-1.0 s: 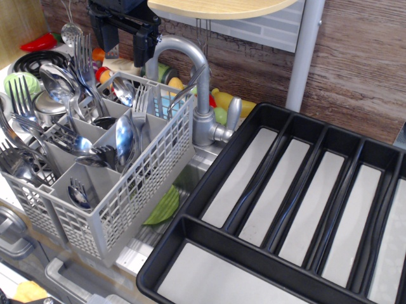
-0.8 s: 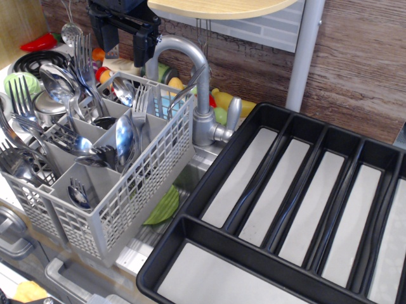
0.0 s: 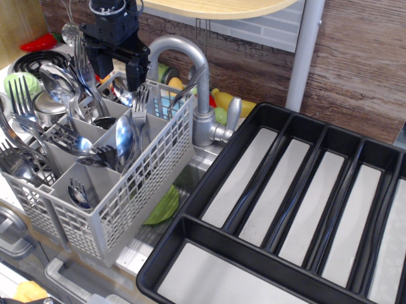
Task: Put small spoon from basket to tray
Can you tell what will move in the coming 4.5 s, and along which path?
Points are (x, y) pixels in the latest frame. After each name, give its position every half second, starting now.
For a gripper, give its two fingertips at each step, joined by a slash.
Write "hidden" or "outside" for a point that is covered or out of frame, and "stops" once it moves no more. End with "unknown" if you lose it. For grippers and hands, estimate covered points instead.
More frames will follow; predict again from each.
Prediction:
small metal spoon: (132, 111) (133, 113) (134, 115) (138, 93) (143, 71) (150, 25) (197, 33) (234, 79) (239, 128) (233, 143)
black robot gripper: (103, 78)/(134, 91) (109, 85)/(131, 94) (124, 91)/(131, 92) (134, 67)/(140, 67) (144, 43)/(149, 42) outside outside (247, 39)/(256, 37) (251, 91)/(260, 88) (245, 114)/(254, 111)

